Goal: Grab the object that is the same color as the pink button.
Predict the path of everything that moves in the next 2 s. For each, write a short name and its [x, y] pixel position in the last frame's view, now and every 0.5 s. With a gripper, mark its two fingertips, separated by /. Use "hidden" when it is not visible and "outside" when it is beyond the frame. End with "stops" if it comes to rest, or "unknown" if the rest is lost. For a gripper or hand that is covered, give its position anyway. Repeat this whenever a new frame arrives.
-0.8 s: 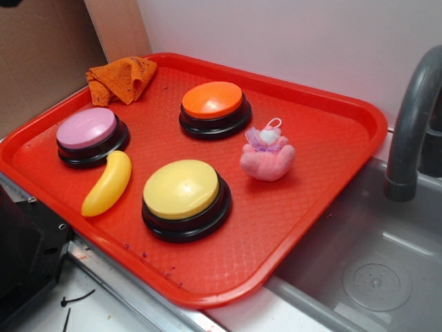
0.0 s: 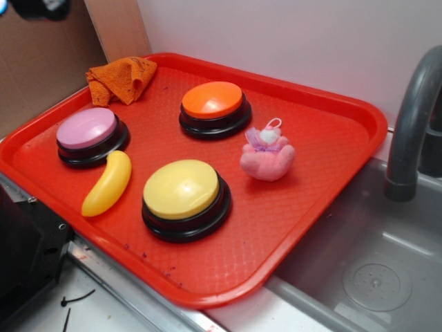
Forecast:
robot's right gripper: [9, 16]/[60, 16] [118, 83]/[183, 58] [199, 119]/[255, 92] [245, 142]/[301, 124] [260, 153]/[309, 140]

